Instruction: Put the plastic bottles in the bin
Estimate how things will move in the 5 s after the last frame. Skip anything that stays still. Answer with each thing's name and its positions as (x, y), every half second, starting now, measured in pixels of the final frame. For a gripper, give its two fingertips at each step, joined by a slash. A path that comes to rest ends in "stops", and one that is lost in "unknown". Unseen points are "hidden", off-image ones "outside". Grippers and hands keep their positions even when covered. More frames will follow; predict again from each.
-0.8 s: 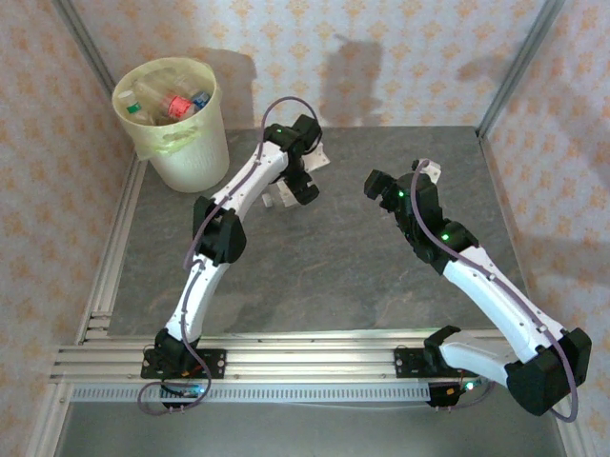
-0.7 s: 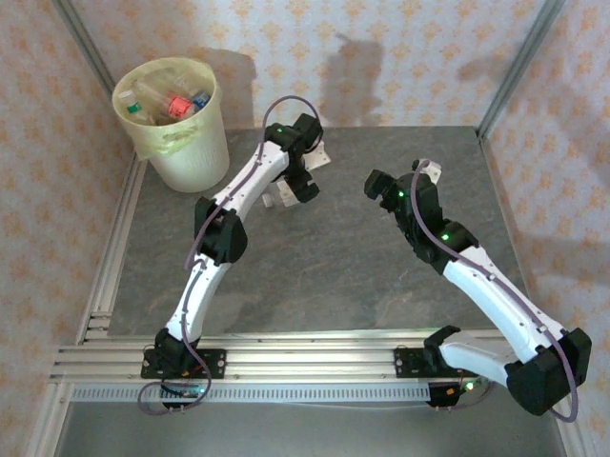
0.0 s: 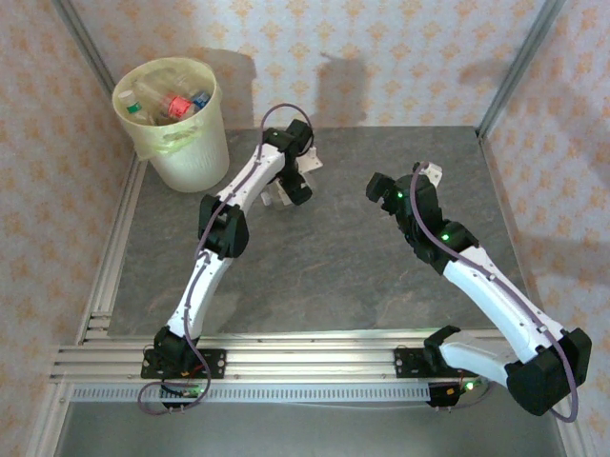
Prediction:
clear bottle with white label: (289, 192) (289, 192) (270, 158) (227, 70) (170, 40) (146, 71) (147, 101) (147, 110) (147, 112) (147, 112) hidden
robot's left gripper: (283, 176)/(299, 199) (283, 178)/(298, 199) (279, 170)/(296, 187) (230, 82)/(260, 86) (143, 60)/(168, 41) (144, 100)/(156, 70) (143, 115)/(153, 77) (133, 98)/(147, 61) (132, 101)/(150, 69) (143, 88)/(161, 55) (169, 113)/(195, 90)
robot's right gripper: (380, 179)/(414, 194) (379, 178)/(412, 193) (379, 178)/(412, 194) (378, 178)/(411, 194) (377, 176)/(410, 192) (373, 165)/(406, 180) (373, 166)/(406, 181) (374, 167)/(406, 182) (371, 168)/(403, 184) (371, 167)/(403, 183) (402, 175)/(437, 192)

